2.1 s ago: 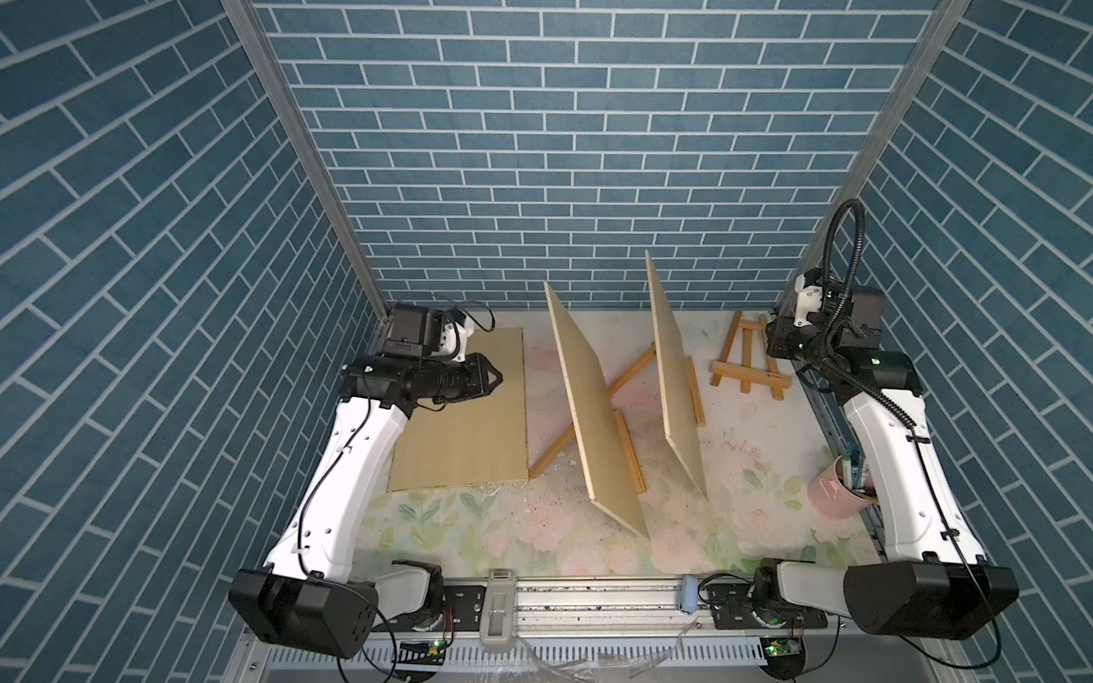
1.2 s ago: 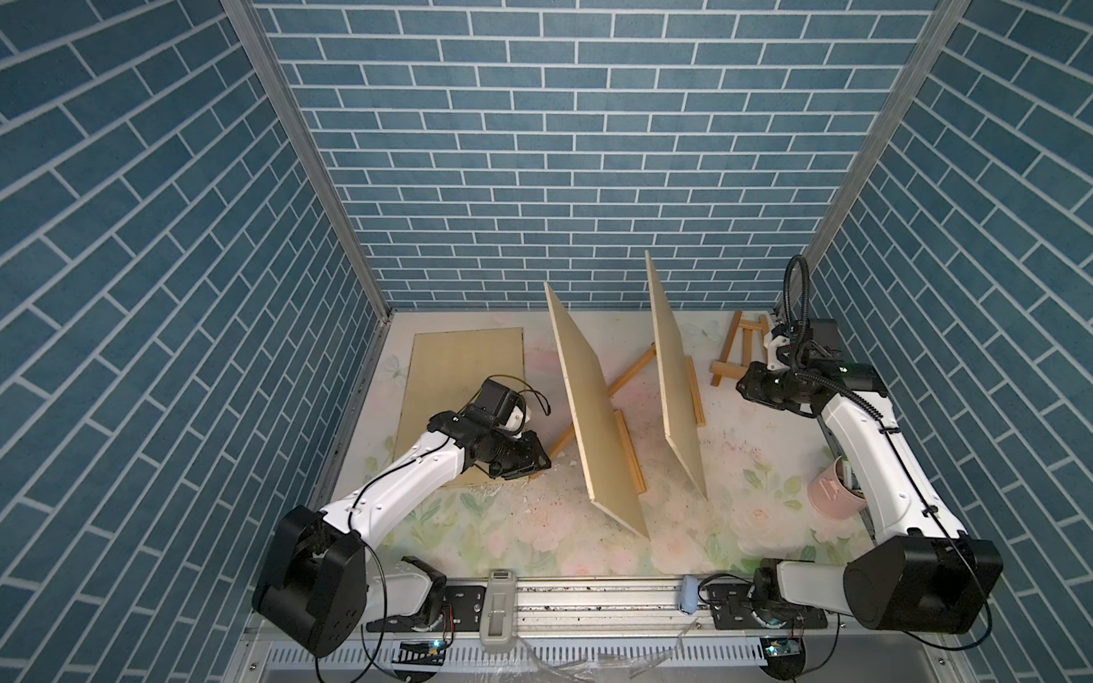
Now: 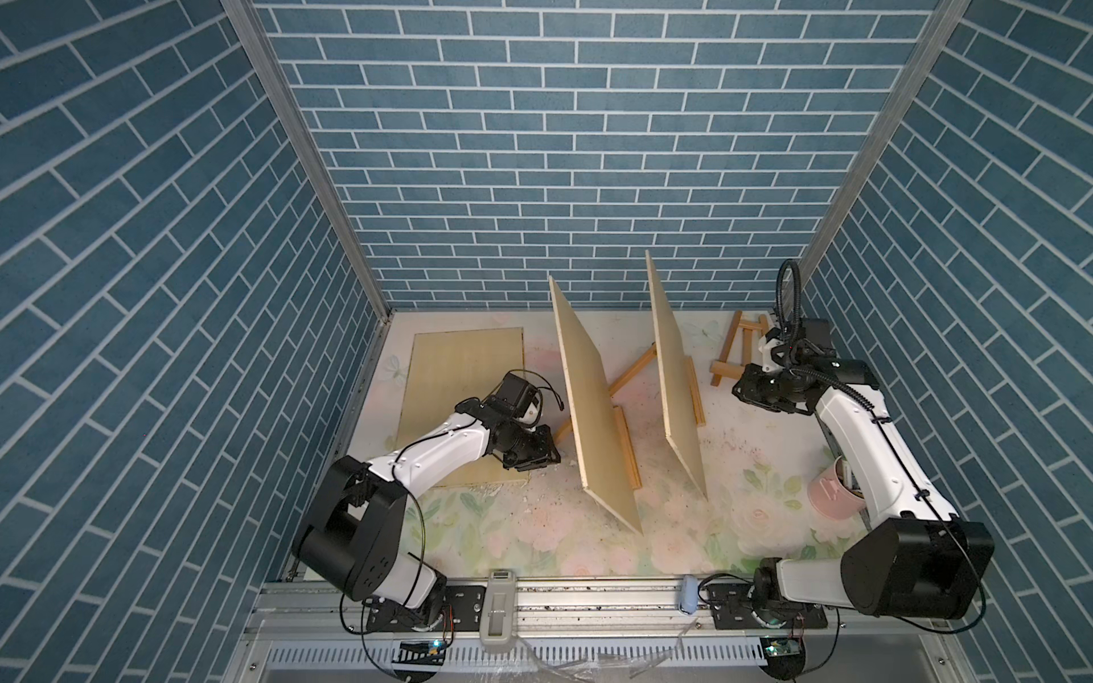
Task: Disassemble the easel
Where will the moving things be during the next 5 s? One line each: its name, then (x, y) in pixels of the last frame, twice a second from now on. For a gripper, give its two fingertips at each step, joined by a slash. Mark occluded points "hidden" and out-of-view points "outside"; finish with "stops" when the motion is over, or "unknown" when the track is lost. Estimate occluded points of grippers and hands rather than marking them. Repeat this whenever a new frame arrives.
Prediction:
light plywood board: (594, 406) (594, 397) (594, 393) (594, 393) (594, 393) (594, 393) (594, 393) (594, 393) (594, 393) (593, 396) (576, 392)
left gripper: (558, 454)/(557, 463) (561, 442)/(558, 452) (550, 422)/(547, 432) (531, 379)/(527, 388) (533, 329)/(529, 338) (560, 322)/(555, 332) (569, 333)/(561, 345) (577, 341)/(564, 351) (579, 347)/(565, 355) (579, 346)/(565, 354) (558, 341)/(546, 350)

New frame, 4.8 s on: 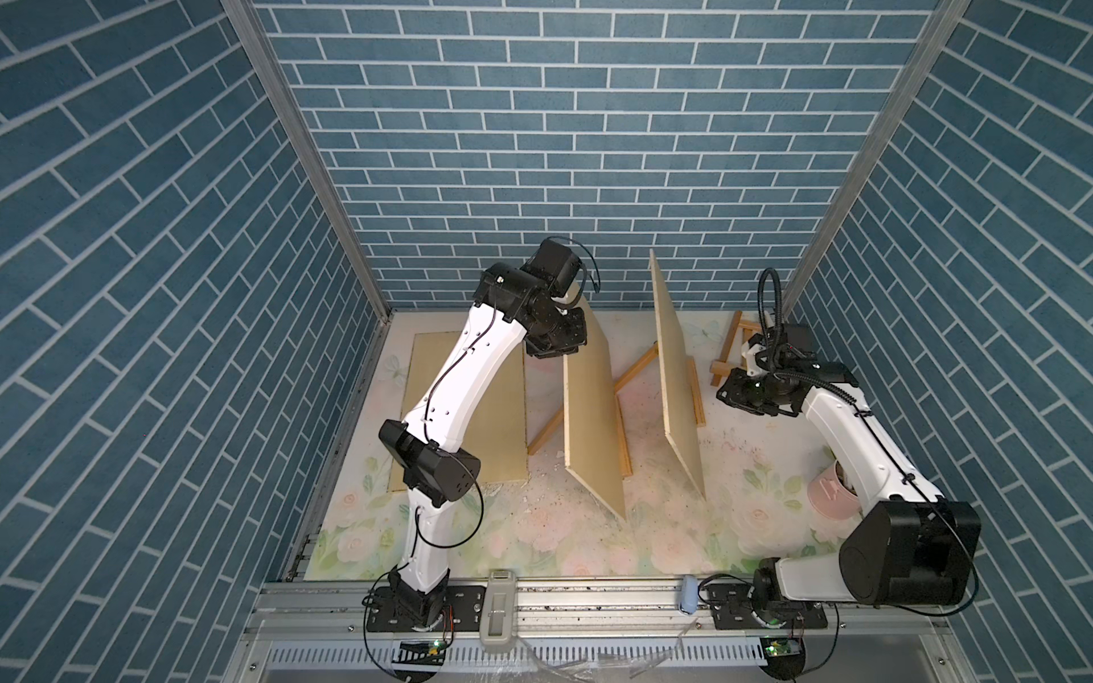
light plywood board: (593, 398) (552, 382) (511, 367) (493, 377) (476, 387) (463, 389) (460, 391) (457, 396) (456, 403) (457, 409) (460, 417)
left gripper: (579, 345)/(565, 353) (526, 336)/(517, 344) (473, 326)/(470, 335) (457, 336)/(454, 343) (441, 345)/(439, 352) (425, 348)/(424, 355) (427, 348)/(425, 355) (423, 359)/(421, 366) (419, 375)/(417, 380) (413, 387)/(411, 393) (403, 395)/(400, 403)
right gripper: (716, 394)/(721, 401) (716, 394)/(721, 401) (716, 394)/(721, 401) (716, 396)/(721, 403) (716, 397)/(721, 404) (712, 396)/(717, 403) (706, 393)/(713, 401) (703, 390)/(710, 399) (700, 387)/(706, 397) (696, 385)/(702, 396) (691, 384)/(698, 396)

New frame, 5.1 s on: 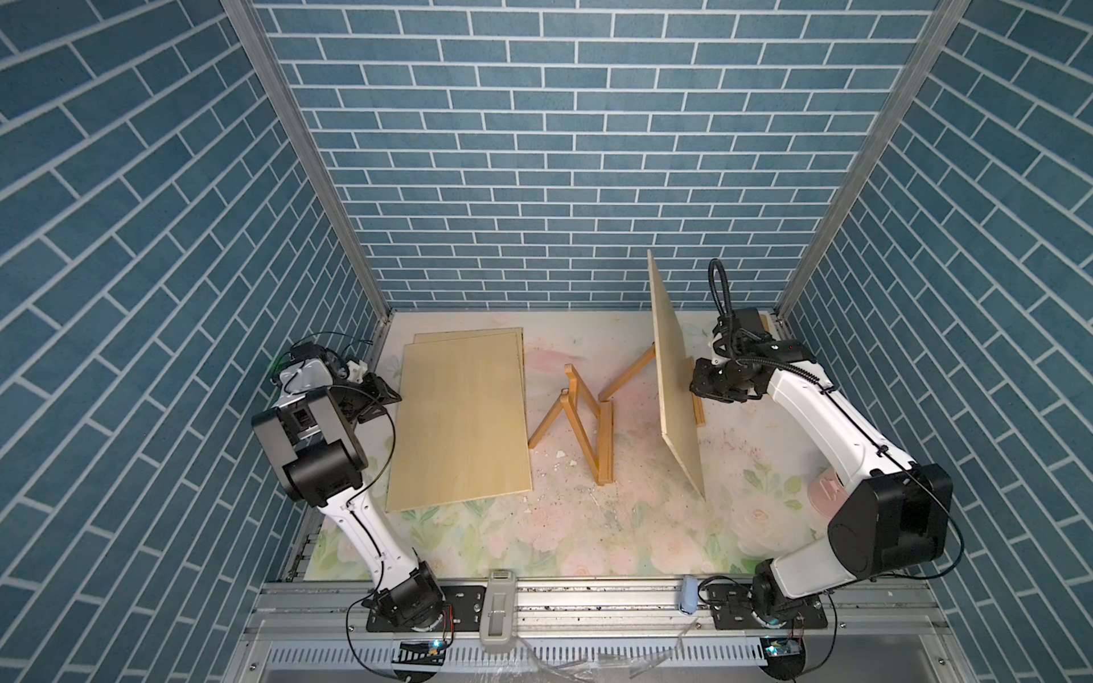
small wooden easel: (582, 423) (582, 423) (582, 423) (582, 423) (582, 423) (582, 423) (581, 423) (574, 423) (564, 398) (563, 412) (576, 438)
left gripper: (401, 396)/(398, 405) (424, 380)/(421, 387) (484, 395)/(482, 404) (526, 393)/(523, 403) (561, 392)/(557, 403) (573, 396)/(567, 409) (576, 402)/(567, 415) (570, 404)/(561, 416) (550, 373)/(541, 387) (545, 372)/(537, 381) (557, 386)/(550, 392)
right gripper: (690, 384)/(697, 396) (696, 382)/(703, 394) (703, 378)/(708, 391) (701, 377)/(707, 390) (700, 376)/(705, 389) (700, 376)/(705, 390) (699, 378)/(704, 391) (700, 379)/(705, 392) (721, 348)/(726, 363) (724, 339)/(729, 354) (721, 338)/(727, 353)

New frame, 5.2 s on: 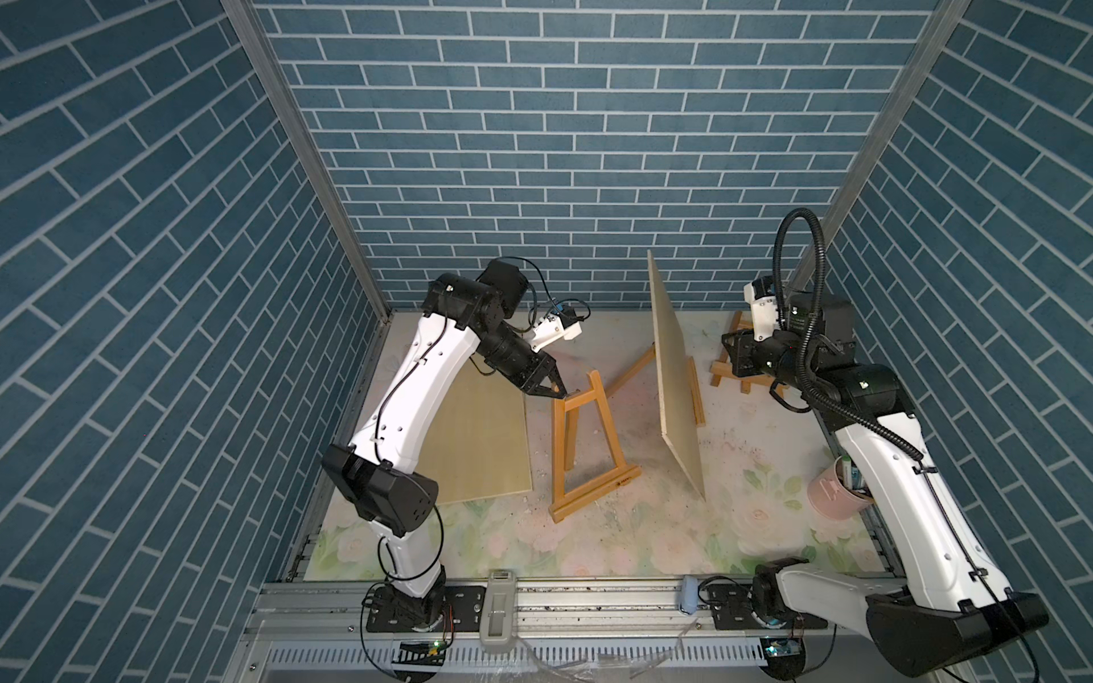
small wooden easel: (584, 449) (576, 433) (568, 418) (566, 411) (574, 417) (565, 416) stops
left gripper: (565, 393)/(558, 398) (560, 375)/(554, 380) (555, 357)/(549, 362) (552, 351)/(547, 355) (553, 360)/(548, 364) (548, 359)/(540, 363) (547, 352)/(537, 357) (523, 335)/(515, 342) (493, 336)/(490, 347) (536, 361)/(531, 373) (567, 354)/(562, 366)
right gripper: (721, 338)/(726, 353) (721, 339)/(726, 355) (721, 341)/(726, 356) (722, 344)/(727, 360) (726, 352)/(731, 369) (728, 357)/(733, 374) (731, 362)/(736, 379) (736, 364)/(739, 381) (736, 357)/(740, 374) (726, 363)/(732, 378) (715, 394)/(720, 404)

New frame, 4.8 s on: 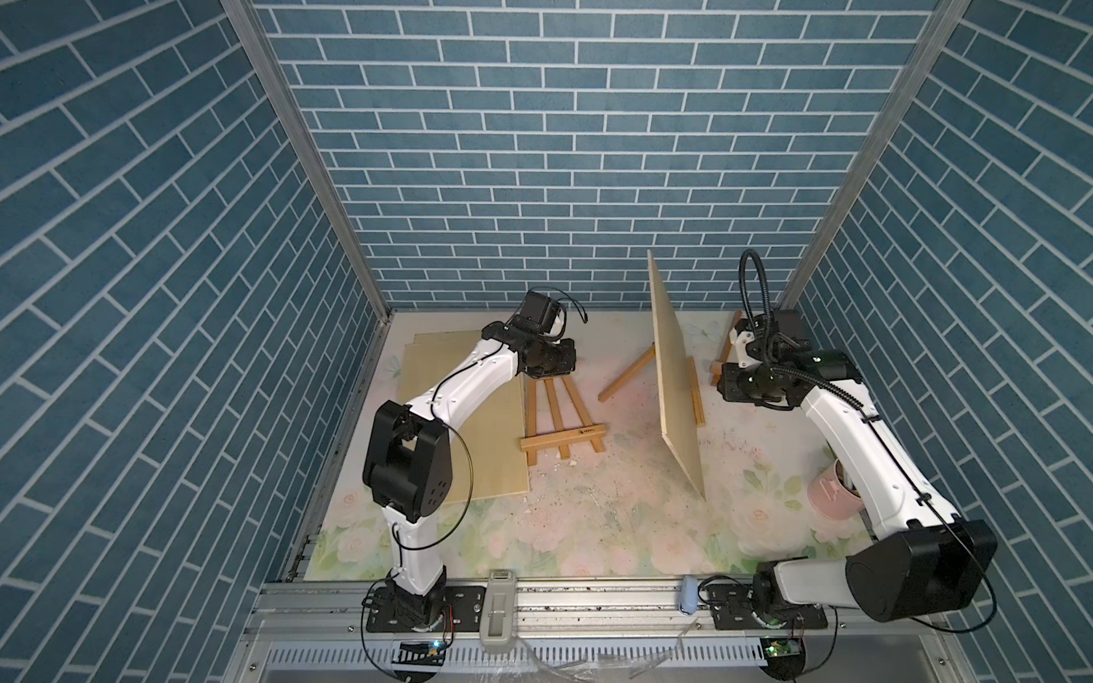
left gripper: (574, 362)/(567, 374) (557, 341)/(553, 353) (537, 340)/(533, 352) (531, 340)/(528, 352) (530, 341)/(526, 353) (531, 348)/(526, 360) (527, 369)/(521, 381) (534, 394)/(522, 402) (542, 402)/(526, 406) stops
right gripper: (717, 384)/(722, 396) (710, 408)/(716, 417) (703, 405)/(708, 414) (698, 407)/(703, 416) (697, 408)/(702, 417) (706, 416)/(711, 425) (714, 421)/(719, 430) (735, 403)/(740, 413) (748, 401)/(753, 412) stops

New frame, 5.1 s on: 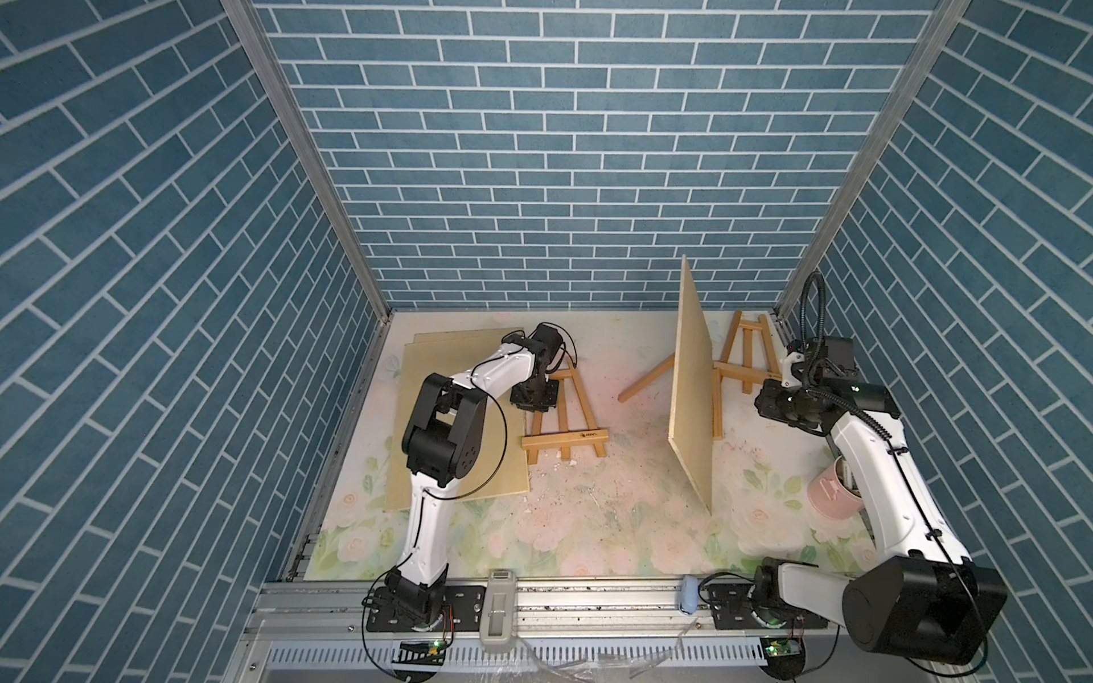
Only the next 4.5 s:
small wooden easel: (564, 417) (576, 384) (574, 369) stops
left gripper: (548, 408)/(531, 412) (562, 377)/(545, 379) (561, 364)/(545, 366) (564, 356)/(547, 357) (534, 315)/(524, 323) (465, 321)/(459, 333) (420, 359)/(414, 369) (407, 367)/(400, 377) (395, 371)/(388, 380) (394, 371)/(387, 382)
right gripper: (755, 400)/(760, 412) (757, 396)/(763, 407) (757, 398)/(762, 410) (759, 395)/(764, 407) (778, 374)/(783, 388) (734, 341)/(739, 354) (605, 360)/(616, 377) (511, 401)/(528, 423) (518, 393)/(532, 413) (525, 380)/(537, 399)

